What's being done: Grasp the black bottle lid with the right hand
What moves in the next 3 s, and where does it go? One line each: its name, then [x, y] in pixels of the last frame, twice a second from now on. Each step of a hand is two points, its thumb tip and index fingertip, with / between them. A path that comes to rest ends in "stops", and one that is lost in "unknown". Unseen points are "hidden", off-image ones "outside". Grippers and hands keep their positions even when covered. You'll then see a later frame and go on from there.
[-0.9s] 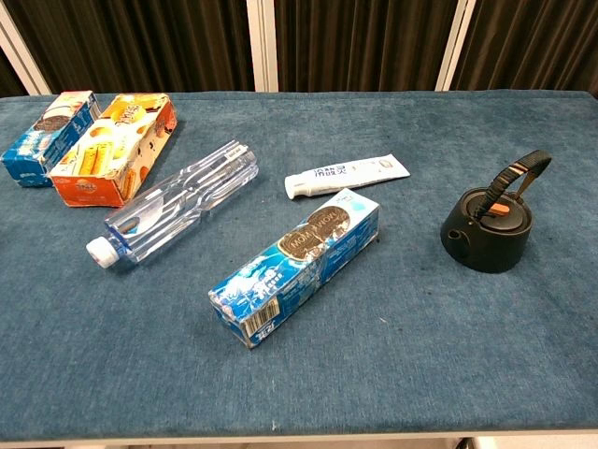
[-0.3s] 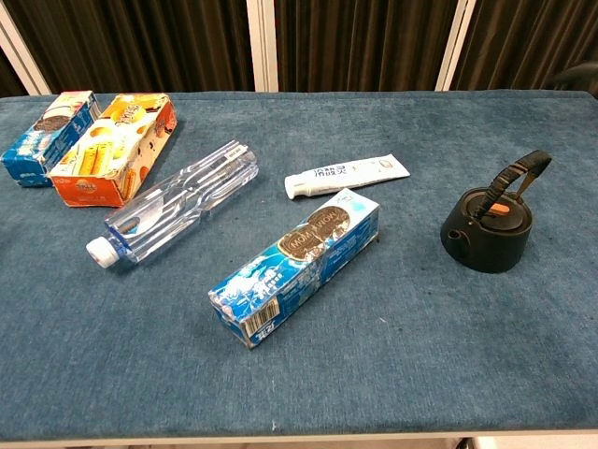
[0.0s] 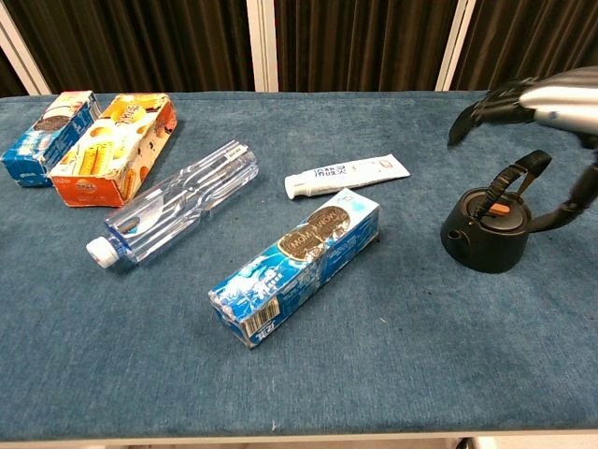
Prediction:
black teapot: [491, 220] [491, 220] [491, 220] [491, 220] [496, 222] [516, 182] [526, 161]
five-fingered robot hand: [526, 227]/[449, 145] [523, 228]/[494, 184] [530, 242]/[531, 203] [526, 252]/[547, 209] [493, 230]/[545, 190] [498, 153]/[559, 131] [502, 115]/[568, 104]

